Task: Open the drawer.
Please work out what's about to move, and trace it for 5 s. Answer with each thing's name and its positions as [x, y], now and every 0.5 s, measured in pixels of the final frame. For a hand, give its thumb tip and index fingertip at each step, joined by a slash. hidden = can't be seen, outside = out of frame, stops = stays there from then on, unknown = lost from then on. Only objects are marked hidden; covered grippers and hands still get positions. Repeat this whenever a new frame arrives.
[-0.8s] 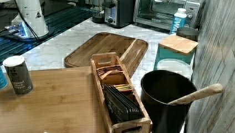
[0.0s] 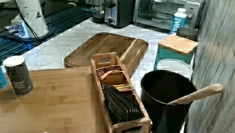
black five-fingered robot hand: outside outside outside outside [59, 24]/[88, 48] [55, 29]/[84, 52] [48, 36]/[78, 59] [37, 38]/[72, 63] [33, 42]/[69, 67] [32, 46]/[68, 69] [33, 47]/[68, 69]

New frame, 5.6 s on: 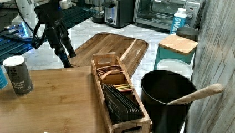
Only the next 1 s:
black five-fingered robot hand: [35, 48]/[69, 69] [32, 56]/[64, 72] [31, 61]/[62, 75]

